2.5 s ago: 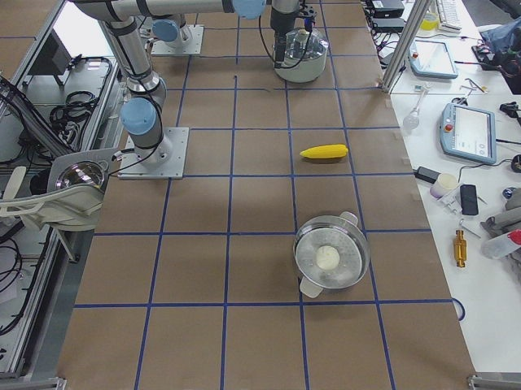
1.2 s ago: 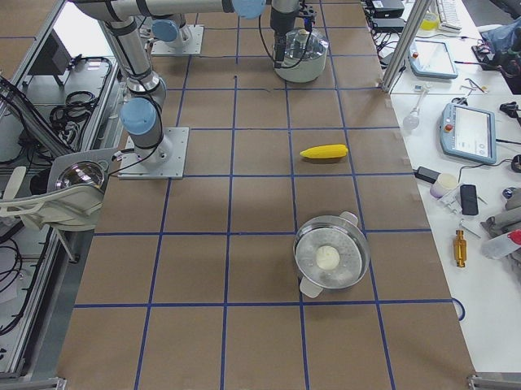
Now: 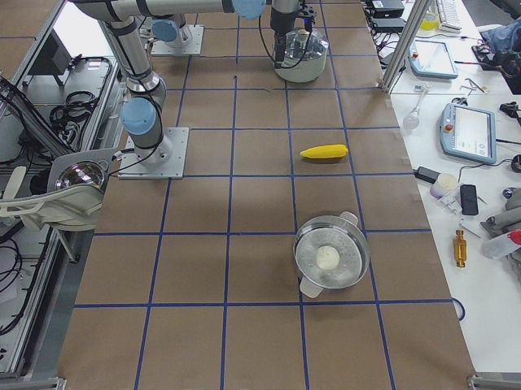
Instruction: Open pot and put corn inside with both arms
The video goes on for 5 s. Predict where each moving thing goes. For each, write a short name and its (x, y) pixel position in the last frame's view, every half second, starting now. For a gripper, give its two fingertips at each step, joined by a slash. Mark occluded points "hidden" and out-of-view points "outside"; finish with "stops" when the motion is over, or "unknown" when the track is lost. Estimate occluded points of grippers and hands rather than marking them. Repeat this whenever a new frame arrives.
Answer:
yellow corn cob: (325, 152) (325, 152) (325, 152) (325, 152) (325, 152) (325, 152) (325, 152) (325, 152) (325, 152) (329, 143) (334, 133)
glass pot lid: (300, 42) (300, 42) (300, 42) (300, 42) (300, 42) (300, 42) hidden (301, 7) (296, 2) (294, 8) (292, 15)
robot's left gripper: outside outside (304, 11)/(305, 22) (305, 25)/(307, 37) (304, 31)/(305, 41) (304, 33)/(305, 39) (306, 19)/(306, 24) outside/(304, 0) outside (296, 6)/(296, 11) (295, 11)/(296, 16)
robot's right gripper: (277, 52)/(277, 68) (278, 52)/(278, 68) (278, 52)/(277, 68) (278, 52)/(277, 68) (281, 55)/(280, 71) (286, 64)/(283, 81) (307, 94)/(307, 112) (315, 120)/(317, 138) (319, 138)/(321, 155) (320, 146)/(323, 163) (324, 149)/(326, 157)

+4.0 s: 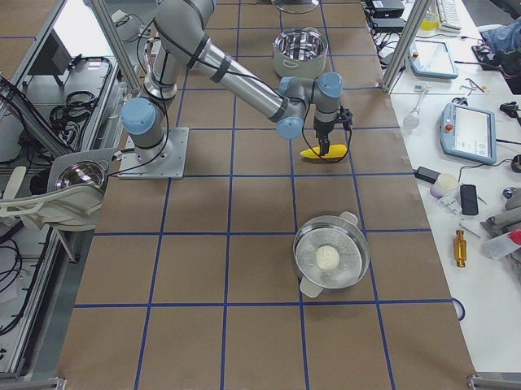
yellow corn cob: (325, 152) (329, 143) (334, 133) (335, 115) (327, 71) (319, 41) (311, 42) (304, 43) (302, 53) stops
glass pot lid: (296, 2) (294, 8) (292, 15) (290, 20) (290, 24) stops
robot's left gripper: outside (296, 6)/(296, 11) (295, 11)/(296, 16) (294, 15)/(294, 20) (293, 15)/(293, 21) (294, 11)/(295, 18) outside/(296, 3) outside outside outside outside
robot's right gripper: (319, 138)/(321, 155) (320, 146)/(323, 163) (324, 149)/(326, 157) (336, 113)/(337, 120) (329, 56)/(329, 61) (313, 44)/(313, 48) (304, 46)/(304, 50) (303, 43)/(303, 50) (305, 33)/(305, 45) (316, 39)/(317, 51) (304, 50)/(304, 63)

